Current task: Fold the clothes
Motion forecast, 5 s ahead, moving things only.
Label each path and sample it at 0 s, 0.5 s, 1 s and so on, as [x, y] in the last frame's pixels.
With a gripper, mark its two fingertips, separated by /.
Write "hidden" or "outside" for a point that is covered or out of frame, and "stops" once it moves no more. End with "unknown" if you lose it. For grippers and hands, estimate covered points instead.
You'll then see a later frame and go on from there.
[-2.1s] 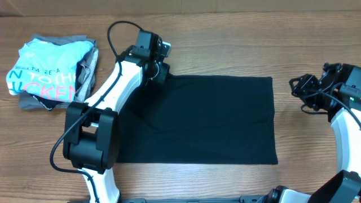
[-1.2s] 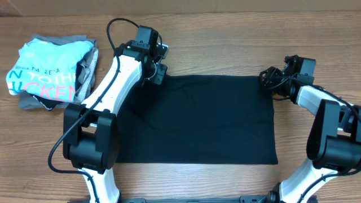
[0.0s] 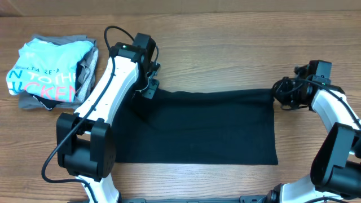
black t-shirt: [191, 126] [188, 130] [186, 133] [184, 133] [183, 133] [183, 133] [182, 134] [182, 135] [183, 135] [183, 135] [175, 134]
robot's left gripper: [144, 96]/[144, 96] [139, 115]/[139, 115] [136, 125]/[140, 126] [128, 110]/[142, 114] [126, 97]/[142, 99] [140, 106]/[140, 106] [126, 99]/[126, 99] [122, 120]/[122, 120] [106, 136]/[117, 134] [110, 111]/[125, 109] [112, 115]/[113, 115]
robot's right gripper: [271, 92]/[271, 92] [270, 113]/[270, 113] [277, 128]/[278, 129] [274, 126]/[286, 135] [272, 124]/[284, 133] [271, 124]/[283, 132] [271, 124]/[283, 132] [271, 124]/[283, 133] [271, 124]/[283, 133] [271, 122]/[283, 130] [271, 118]/[283, 126]

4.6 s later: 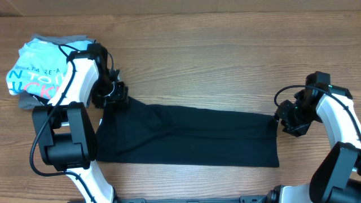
black t-shirt: [183, 135] [173, 134] [170, 134] [170, 134] [170, 134] [171, 135] stops
robot's left gripper: [113, 107]/[128, 105] [106, 115]/[107, 115] [100, 114]/[107, 111] [101, 115]/[107, 112] [105, 118]/[112, 114] [113, 128]/[117, 125] [123, 146]/[127, 144] [125, 147]/[125, 147] [124, 148]/[124, 148] [123, 147]/[124, 147] [131, 123]/[133, 123]
robot's right gripper: [271, 121]/[283, 130] [271, 116]/[283, 125] [257, 116]/[266, 122] [257, 138]/[259, 140] [257, 128]/[269, 136] [260, 140]/[260, 140] [265, 142]/[272, 147] [262, 137]/[268, 142] [266, 145]/[266, 145] [266, 131]/[273, 138] [249, 127]/[252, 128]

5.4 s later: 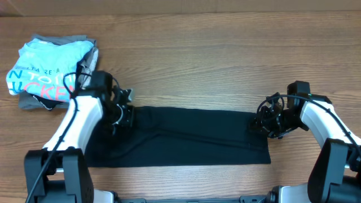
black t-shirt: [173, 136] [173, 136] [173, 136] [180, 136] [185, 135] [185, 135] [184, 136] [183, 136] [182, 136] [180, 130] [178, 128]
robot's left gripper: [135, 125]/[135, 125] [137, 155]/[137, 155] [146, 125]/[146, 125] [147, 149]/[147, 149] [139, 143]/[139, 143] [132, 144]/[134, 144] [112, 152]/[112, 152] [108, 125]/[110, 123] [121, 134]/[121, 134] [116, 116]/[117, 116] [111, 98]/[117, 96]
robot's right gripper: [247, 128]/[250, 130] [254, 141]/[256, 143] [255, 146]/[256, 147] [262, 144]/[264, 145] [266, 137]/[269, 140] [267, 130]/[271, 134] [275, 138]/[278, 141] [266, 122]/[271, 126] [253, 117]/[254, 117] [264, 101]/[264, 101] [270, 102]/[277, 110]

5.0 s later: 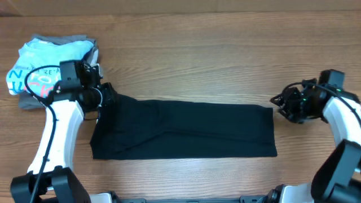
black t-shirt: [178, 128] [178, 128] [177, 127] [177, 126] [177, 126] [179, 126] [188, 125] [201, 122] stops
robot's left gripper: [111, 98]/[117, 96] [112, 105]/[116, 104] [118, 118]/[121, 117] [115, 116]/[123, 114] [111, 116]/[126, 112] [110, 114]/[126, 110] stops
robot's right gripper: [270, 102]/[277, 110] [277, 120]/[279, 122] [261, 127]/[261, 127] [265, 121]/[272, 127] [265, 114]/[278, 123] [251, 118]/[259, 123] [269, 119]/[270, 119] [276, 110]/[279, 112] [279, 108]/[282, 110] [294, 104]/[305, 111] [282, 108]/[289, 113]

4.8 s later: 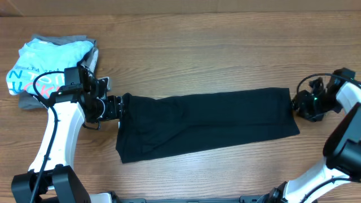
black t-shirt: [203, 122] [204, 121] [205, 121] [201, 122] [189, 124] [184, 125] stops
robot's left gripper: [109, 113]/[127, 109] [109, 112]/[127, 108] [109, 113]/[127, 109] [109, 113]/[127, 109] [109, 113]/[127, 109] [109, 113]/[127, 109] [110, 114]/[126, 110] [104, 125]/[126, 120] [113, 124]/[134, 118] [132, 118]/[146, 116] [126, 126]/[142, 120]
robot's right gripper: [286, 108]/[296, 114] [281, 112]/[281, 112] [291, 106]/[292, 106] [255, 104]/[255, 104] [215, 111]/[215, 111] [192, 114]/[198, 115] [212, 112]/[218, 114] [183, 119]/[185, 119] [205, 115]/[208, 115] [206, 117]/[209, 117] [207, 119]/[210, 119]

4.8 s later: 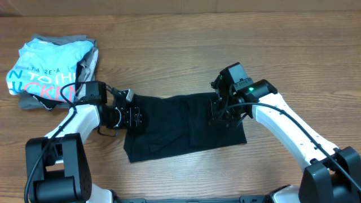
black t-shirt: [184, 125] [184, 125] [187, 125] [186, 128] [167, 128] [159, 112] [164, 115] stops
robot's left gripper: [132, 124]/[147, 121] [122, 128]/[136, 120] [128, 128]/[145, 124] [152, 140]/[152, 140] [122, 123]/[123, 123] [160, 103]/[160, 103] [176, 115]/[186, 116] [136, 92]/[148, 91] [135, 115]/[145, 114] [138, 126]/[148, 126] [137, 125]/[149, 125]
robot's right gripper: [206, 118]/[210, 118] [207, 118]/[210, 118] [206, 118]/[210, 118] [208, 118]/[212, 118] [231, 112]/[234, 112] [240, 108]/[243, 109] [240, 109]/[243, 109] [214, 97]/[219, 97] [173, 91]/[183, 88] [181, 92]/[185, 92] [177, 90]/[182, 91]

